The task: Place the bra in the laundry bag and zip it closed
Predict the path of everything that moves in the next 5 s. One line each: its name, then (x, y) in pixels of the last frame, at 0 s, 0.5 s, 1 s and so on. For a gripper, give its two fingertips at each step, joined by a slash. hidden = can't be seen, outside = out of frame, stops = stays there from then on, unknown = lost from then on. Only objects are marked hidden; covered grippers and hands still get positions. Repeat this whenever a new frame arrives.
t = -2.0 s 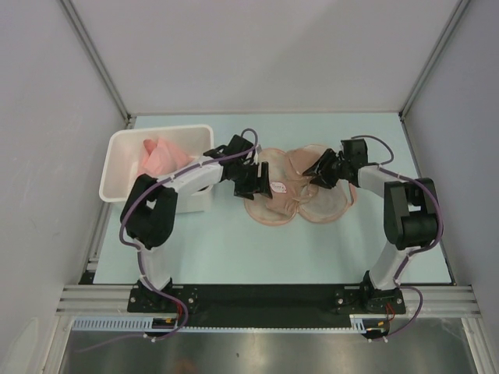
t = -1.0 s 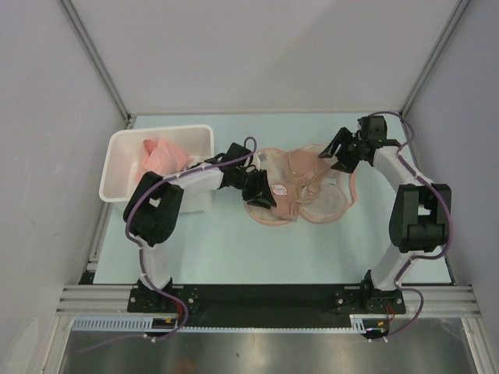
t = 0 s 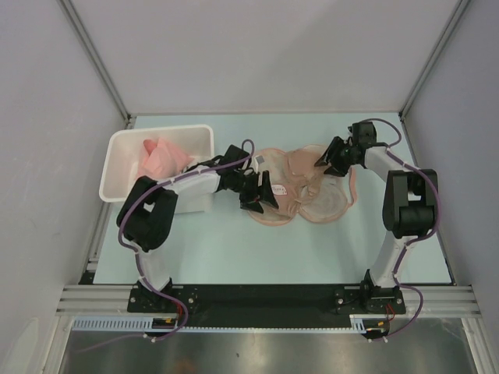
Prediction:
beige-pink bra: (297, 183) (303, 176) (317, 169) (324, 181) (324, 182) stops
robot's left gripper: (264, 212)/(278, 207) (277, 207)/(277, 207) (315, 201)/(315, 201) (315, 214)/(315, 214) (312, 213)/(319, 210) (300, 201)/(313, 200) (282, 211)/(295, 210) (276, 211)/(289, 210) (275, 212)/(287, 211) (274, 211)/(286, 211) (267, 212)/(279, 212)
robot's right gripper: (316, 165)/(324, 172) (317, 160)/(317, 160) (328, 144)/(328, 144) (325, 160)/(325, 160) (320, 158)/(326, 161) (333, 158)/(349, 167) (337, 173)/(350, 183) (338, 171)/(343, 176) (338, 178)/(341, 180) (327, 169)/(327, 169) (300, 180)/(300, 181)

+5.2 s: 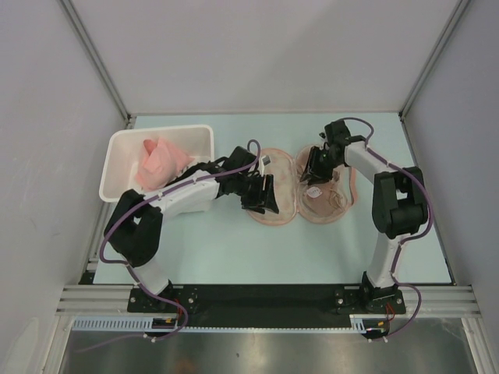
peach patterned laundry bag: (300, 185) (300, 185) (300, 185) (300, 184) (304, 183) (313, 185) (313, 186) (311, 185) stops
robot's left gripper: (265, 212)/(277, 211) (250, 211)/(265, 210) (235, 206)/(251, 205) (247, 196)/(247, 196) (266, 165)/(266, 165) (296, 163)/(296, 163) (325, 185)/(325, 185) (333, 200)/(339, 204) (302, 181)/(316, 184) (280, 181)/(291, 180) (275, 194)/(286, 193)
robot's right gripper: (302, 180)/(309, 183) (313, 170)/(329, 177) (332, 176)/(347, 186) (344, 180)/(358, 189) (345, 194)/(349, 197) (341, 202)/(341, 202) (333, 203)/(333, 203) (333, 203)/(333, 203) (340, 185)/(344, 190) (331, 184)/(332, 184) (316, 183)/(316, 183)

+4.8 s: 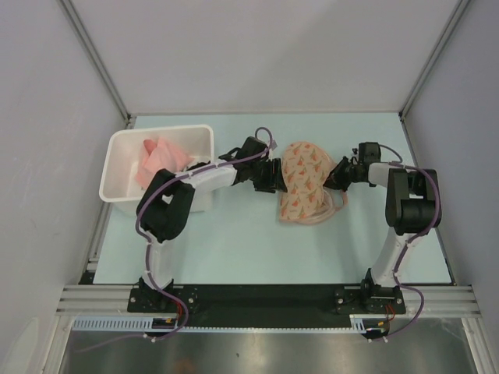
peach patterned laundry bag: (309, 184) (308, 183) (308, 183) (308, 183) (310, 183) (318, 184) (318, 176) (316, 171) (316, 171) (316, 171) (310, 191)
robot's left gripper: (276, 191)/(286, 190) (272, 193)/(284, 192) (269, 190)/(282, 190) (268, 194)/(281, 194) (267, 195)/(280, 195) (267, 198)/(279, 198) (267, 198)/(279, 197) (270, 176)/(284, 174) (271, 161)/(283, 159) (259, 194)/(271, 194) (252, 200)/(265, 201)
robot's right gripper: (319, 183)/(319, 183) (321, 181)/(323, 184) (327, 177)/(333, 183) (318, 181)/(321, 184) (325, 174)/(325, 174) (339, 186)/(339, 186) (332, 161)/(332, 161) (330, 152)/(343, 157) (336, 135)/(345, 144) (309, 136)/(318, 143) (289, 157)/(297, 164)

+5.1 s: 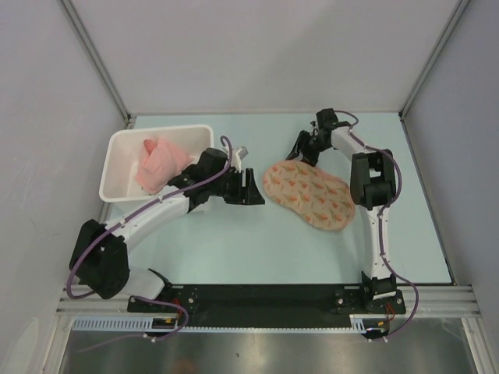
peach patterned laundry bag: (310, 194) (310, 206) (310, 206) (311, 206) (311, 201) (311, 200) (313, 200) (311, 200) (311, 198) (314, 195) (321, 202)
robot's left gripper: (251, 201)/(264, 202) (246, 223)/(262, 227) (256, 198)/(271, 198) (264, 199)/(269, 199) (269, 193)/(271, 193) (244, 204)/(257, 205) (268, 221)/(278, 227) (275, 226)/(281, 230) (280, 220)/(285, 223) (284, 216)/(284, 216) (289, 229)/(289, 229)
robot's right gripper: (287, 161)/(296, 167) (303, 160)/(318, 166) (344, 195)/(359, 203) (352, 211)/(360, 216) (355, 207)/(355, 207) (354, 200)/(355, 200) (349, 199)/(350, 199) (347, 199)/(348, 199) (346, 198)/(347, 199) (345, 197)/(347, 199) (347, 188)/(363, 201)

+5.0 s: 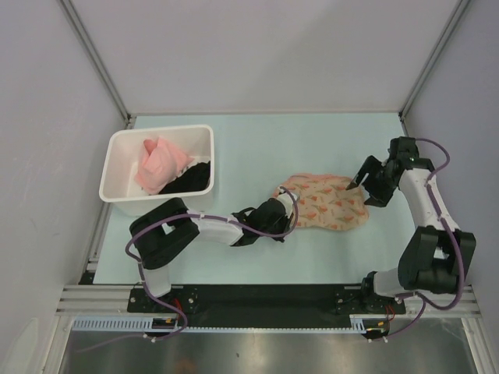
peach patterned laundry bag: (321, 202) (318, 206) (326, 208) (325, 208) (326, 209) (319, 201) (315, 193) (314, 187) (312, 186) (297, 180) (284, 185)
robot's left gripper: (290, 231)/(290, 231) (295, 240)/(295, 240) (297, 242)/(297, 242) (299, 243)/(299, 243) (298, 243)/(298, 243) (281, 232)/(281, 232) (302, 232)/(302, 232) (312, 234)/(312, 234) (302, 232)/(302, 232) (277, 218)/(277, 218) (299, 224)/(299, 224)
robot's right gripper: (348, 189)/(364, 202) (323, 217)/(334, 232) (362, 187)/(381, 201) (319, 231)/(330, 247) (318, 232)/(320, 235) (325, 227)/(325, 227) (319, 200)/(332, 207) (313, 222)/(320, 231) (316, 223)/(316, 223) (324, 208)/(324, 208) (325, 200)/(338, 213)

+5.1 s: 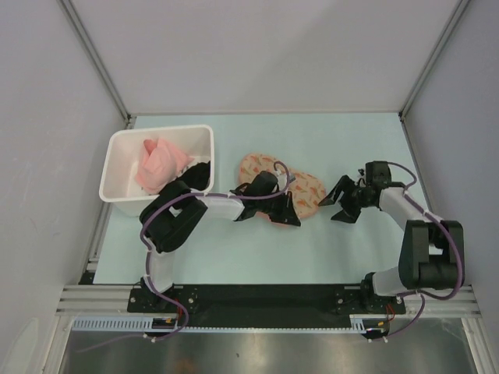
peach patterned laundry bag: (282, 187) (282, 192) (299, 195) (302, 192) (311, 192) (314, 191) (306, 189) (295, 188) (297, 188) (298, 186) (302, 180)
robot's left gripper: (300, 224)/(300, 224) (304, 227)/(304, 227) (269, 216)/(269, 216) (261, 214)/(261, 214) (294, 229)/(294, 229) (302, 232)/(302, 232) (281, 234)/(281, 234) (301, 235)/(301, 235) (307, 232)/(307, 232) (300, 235)/(300, 235) (284, 215)/(284, 215)
robot's right gripper: (319, 205)/(331, 217) (310, 215)/(311, 216) (328, 214)/(329, 215) (331, 192)/(337, 198) (310, 198)/(320, 207) (305, 217)/(308, 220) (319, 217)/(319, 217) (314, 182)/(327, 190) (312, 216)/(320, 224) (318, 218)/(318, 218) (321, 209)/(321, 209)

